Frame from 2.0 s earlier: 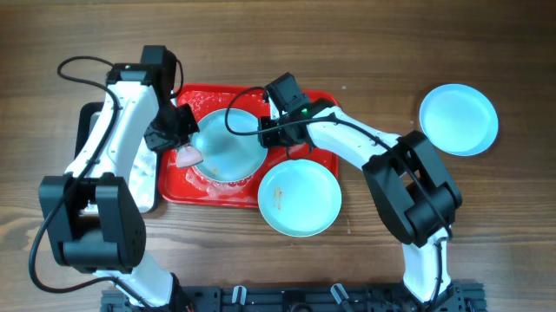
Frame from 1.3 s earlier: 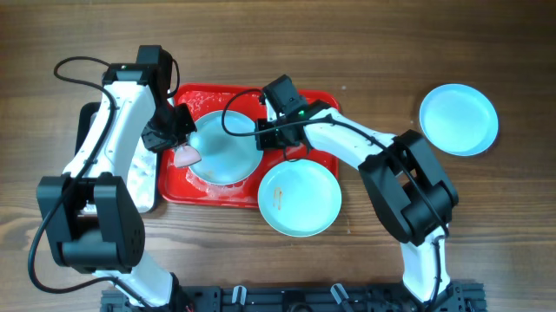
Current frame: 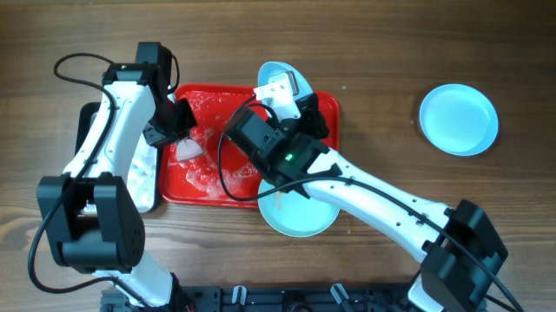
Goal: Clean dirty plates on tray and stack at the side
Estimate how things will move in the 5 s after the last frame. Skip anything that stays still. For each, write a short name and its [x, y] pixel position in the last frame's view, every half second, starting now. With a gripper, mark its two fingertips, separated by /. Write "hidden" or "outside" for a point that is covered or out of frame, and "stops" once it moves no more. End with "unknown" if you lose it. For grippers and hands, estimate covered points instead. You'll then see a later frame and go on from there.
light blue plate: [286, 97] [275, 94] [263, 97] [239, 130] [236, 134] [236, 136] [233, 140] [232, 141] stops
pink sponge: [188, 148] [188, 148] [189, 147] [219, 135] [222, 140] [224, 153] [227, 161] [231, 163] [235, 165] [220, 170] [230, 167]
robot's left gripper: [184, 138]/[184, 138] [184, 138]/[184, 138] [186, 138]/[186, 137] [214, 124]/[214, 124] [217, 125]/[217, 125] [215, 148]/[215, 148] [214, 154]/[214, 154] [224, 155]/[224, 155] [232, 159]/[232, 159] [210, 162]/[210, 162] [233, 161]/[233, 161]
robot's right gripper: [314, 95]/[314, 95] [303, 94]/[304, 94] [293, 100]/[293, 100] [272, 123]/[273, 123] [273, 133]/[273, 133] [271, 137]/[271, 137] [269, 138]/[269, 138] [268, 138]/[268, 138] stops

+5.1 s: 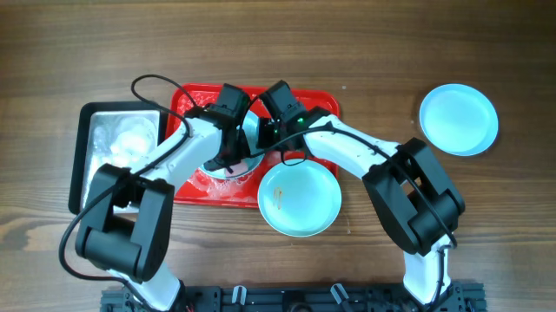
light blue plate: [228, 142] [228, 142] [227, 139] [225, 135] [226, 139] [224, 140] [250, 126] [283, 108] [308, 95] [301, 101] [282, 111]
pink sponge: [234, 166] [238, 165] [229, 158] [219, 150] [214, 146] [182, 159] [183, 163] [194, 162] [203, 162] stops
robot's left gripper: [230, 158]/[230, 158] [238, 159]/[238, 159] [226, 155]/[227, 155] [199, 146]/[199, 146] [205, 126]/[206, 126] [164, 107]/[164, 107] [181, 147]/[181, 147] [190, 155]/[190, 155] stops
robot's right gripper: [264, 139]/[265, 139] [265, 138]/[265, 138] [263, 138]/[264, 138] [261, 139]/[261, 139] [262, 137]/[262, 137] [261, 137]/[261, 137] [314, 89]/[315, 89] [317, 80]/[317, 80] [316, 73]/[316, 73] [318, 75]/[318, 74] [303, 97]/[304, 97]

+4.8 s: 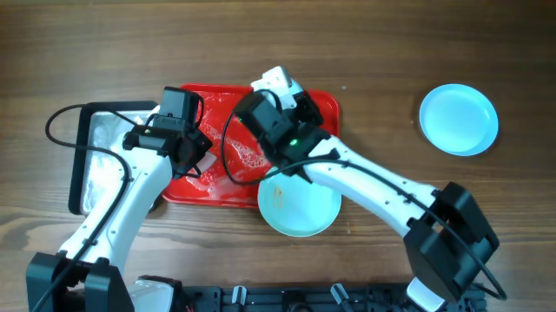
light blue plate: [291, 111] [268, 112] [290, 107] [349, 96] [441, 90] [469, 108] [459, 119] stops
mint green plate: [300, 198] [300, 198] [300, 198] [300, 198] [300, 198] [300, 198] [300, 198] [300, 198] [300, 198] [301, 193] [297, 171]
pink sponge: [203, 162] [203, 162] [204, 163] [204, 164] [204, 165] [204, 165] [205, 166] [206, 171] stops
robot's left gripper: [192, 152]/[192, 152] [192, 152]/[192, 152] [192, 153]/[192, 153] [192, 154]/[192, 154] [192, 155]/[192, 155] [192, 155]/[192, 155] [192, 155]/[192, 155] [195, 161]/[195, 161] stops
robot's right gripper: [302, 95]/[303, 95] [307, 89]/[307, 89] [323, 93]/[323, 93] [389, 85]/[389, 85] [512, 97]/[512, 97] [506, 130]/[506, 130] [480, 129]/[494, 146] [376, 112]/[392, 116] [337, 175]/[352, 178] [340, 206]/[347, 208] [338, 198]/[339, 198]

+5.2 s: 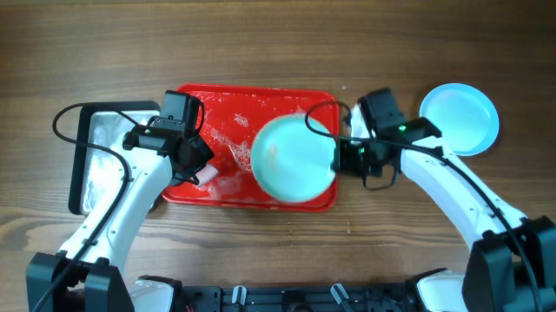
mint green plate: [294, 158] [277, 142] [265, 156] [258, 161] [255, 162] [255, 161] [254, 161] [260, 146] [261, 152] [250, 159] [255, 152]
pink sponge: [206, 174] [208, 168] [216, 150] [232, 155] [231, 168] [242, 162] [235, 168] [237, 153] [275, 157] [225, 165] [247, 160]
robot's left gripper: [194, 163]/[194, 163] [196, 156]/[196, 156] [205, 135]/[205, 135] [241, 146]/[241, 146] [241, 157]/[241, 157] [238, 152]/[238, 152] [232, 177]/[232, 177] [240, 143]/[240, 143] [277, 152]/[277, 152] [223, 156]/[223, 156] [239, 144]/[239, 144]
robot's right gripper: [332, 163]/[332, 163] [310, 149]/[310, 149] [301, 154]/[301, 154] [294, 159]/[295, 159] [294, 159]/[294, 159] [291, 160]/[292, 160] [292, 161]/[292, 161] [295, 157]/[295, 157] [297, 156]/[297, 157] [288, 160]/[288, 160] [292, 158]/[293, 158]

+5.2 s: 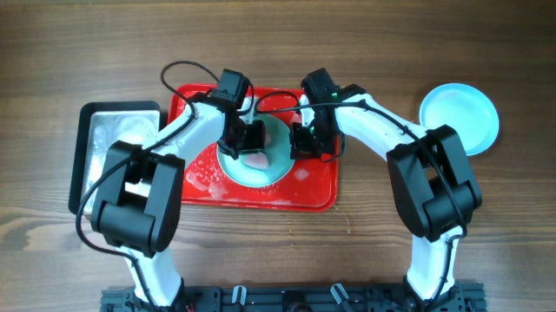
mint green plate: [256, 150] [251, 154] [255, 156] [257, 157] [249, 156] [250, 154] [255, 155] [273, 132] [298, 105] [309, 109] [316, 118]
pink sponge: [255, 159] [255, 163] [263, 165] [268, 167] [241, 163] [242, 159] [250, 150] [209, 135] [202, 136] stops
robot's left gripper: [265, 152]/[265, 152] [253, 155]/[253, 155] [236, 140]/[236, 140] [274, 162]/[274, 162] [224, 153]/[224, 153] [242, 141]/[242, 141] [267, 161]/[267, 161] [202, 124]/[202, 124] [198, 123]/[198, 123] stops
robot's right gripper: [293, 158]/[293, 158] [290, 158]/[290, 158] [290, 158]/[290, 158] [294, 157]/[295, 157] [288, 159]/[289, 159] [292, 158]/[292, 158] [292, 157]/[292, 157] [311, 137]/[311, 137] [351, 101]/[351, 101] [336, 114]/[337, 114] [335, 114]/[335, 114]

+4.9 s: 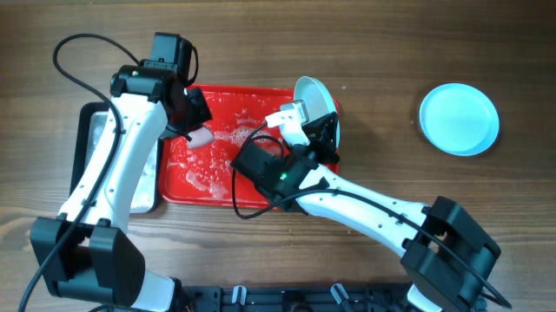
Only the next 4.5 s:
mint green plate: [316, 117] [314, 120] [313, 120] [370, 115] [428, 109] [471, 107] [459, 119] stops
pink sponge: [200, 136] [200, 136] [200, 136] [200, 136] [200, 136] [199, 136] [180, 133] [119, 135] [110, 157] [103, 175]
robot's left gripper: [194, 123]/[194, 123] [194, 122]/[194, 122] [194, 122]/[194, 122] [194, 122]/[194, 122] [194, 122]/[194, 122] [193, 122]/[193, 122] [174, 121]/[174, 121] [108, 125]/[109, 124] [90, 149]/[125, 119] [107, 135]/[136, 99]
robot's right gripper: [335, 114]/[335, 114] [334, 115]/[335, 115] [330, 116]/[330, 116] [344, 108]/[345, 108] [484, 93]/[484, 93] [503, 133]/[503, 133] [472, 116]/[496, 149] [430, 92]/[465, 111] [420, 105]/[457, 121] [435, 138]/[490, 138]

